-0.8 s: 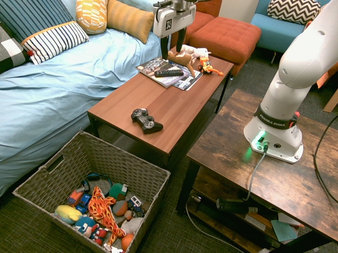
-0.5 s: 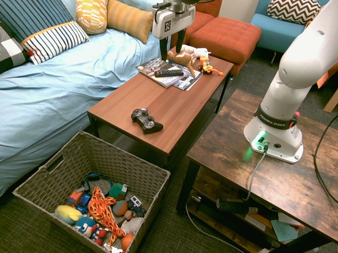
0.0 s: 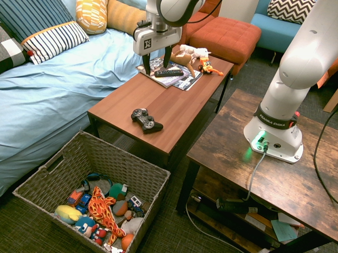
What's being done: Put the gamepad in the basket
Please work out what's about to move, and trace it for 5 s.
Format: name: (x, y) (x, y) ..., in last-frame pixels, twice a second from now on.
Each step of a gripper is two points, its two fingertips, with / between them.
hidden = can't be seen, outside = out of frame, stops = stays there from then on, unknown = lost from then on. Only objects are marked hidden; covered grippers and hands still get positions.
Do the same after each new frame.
black gamepad: (146, 121) (146, 121) (146, 121) (146, 121) (146, 121) (147, 120) (147, 118) (131, 110) (119, 139) (108, 167) (106, 174)
robot gripper: (148, 75)/(165, 67) (135, 97)/(152, 88) (134, 113)/(150, 103) (136, 122)/(151, 112) (137, 126)/(152, 117) (139, 123)/(151, 116) (138, 121)/(149, 114) (123, 114)/(135, 106) (109, 143)/(121, 135) (96, 170)/(109, 161) (92, 176)/(110, 165)

